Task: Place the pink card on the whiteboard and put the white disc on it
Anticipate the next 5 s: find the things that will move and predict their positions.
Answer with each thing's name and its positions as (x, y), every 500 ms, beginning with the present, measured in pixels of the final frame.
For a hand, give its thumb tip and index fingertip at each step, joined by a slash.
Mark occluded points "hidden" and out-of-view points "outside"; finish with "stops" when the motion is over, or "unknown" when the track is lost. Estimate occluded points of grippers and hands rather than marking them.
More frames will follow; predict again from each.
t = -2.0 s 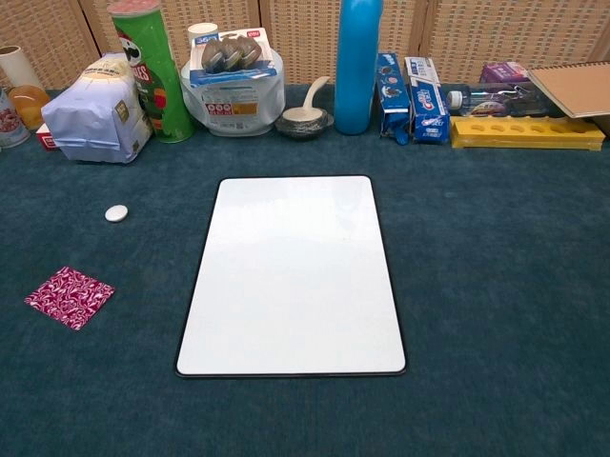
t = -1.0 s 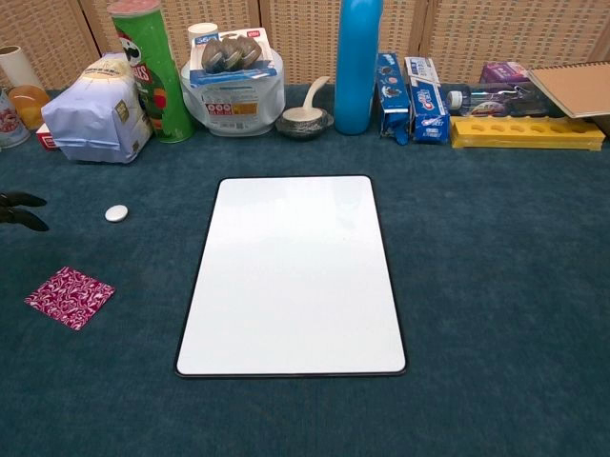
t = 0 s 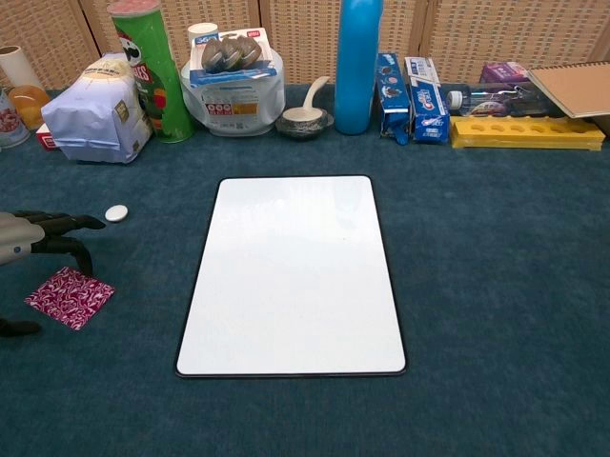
pink patterned card: (70, 298) (70, 298) (68, 300) (71, 294) (86, 266) (184, 228) (259, 244) (281, 265) stops
robot hand: (40, 328)/(90, 276) (44, 322)/(91, 268) (49, 322)/(87, 276) (52, 313)/(91, 271) (66, 285)/(104, 242) (164, 245)/(199, 205) (231, 248)/(258, 185) (221, 232)/(255, 147) (126, 188)/(155, 147) (106, 204)/(132, 169) (106, 208)/(132, 174)

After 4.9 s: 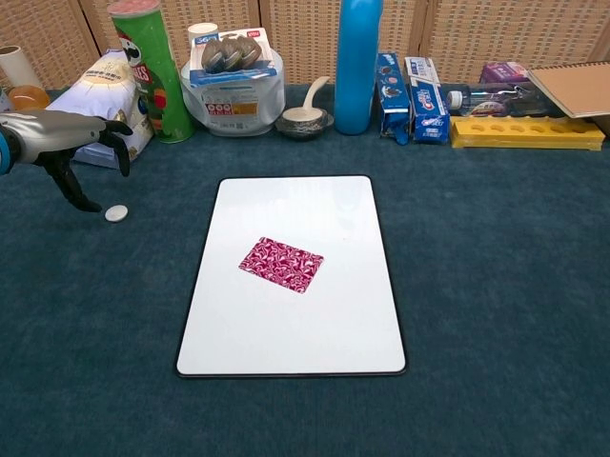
white disc: (116, 213) (116, 213) (116, 213) (116, 213) (115, 213) (118, 209) (174, 212) (233, 236) (266, 255) (271, 253) (275, 257)
robot hand: (100, 209)/(126, 175) (128, 205)/(157, 168) (124, 216)/(150, 182) (118, 224)/(140, 192) (115, 226)/(128, 203) (117, 223)/(129, 203) (172, 227)/(185, 205) (230, 253)/(246, 228) (262, 272)/(279, 248) (263, 264)/(282, 232) (243, 239)/(279, 166)

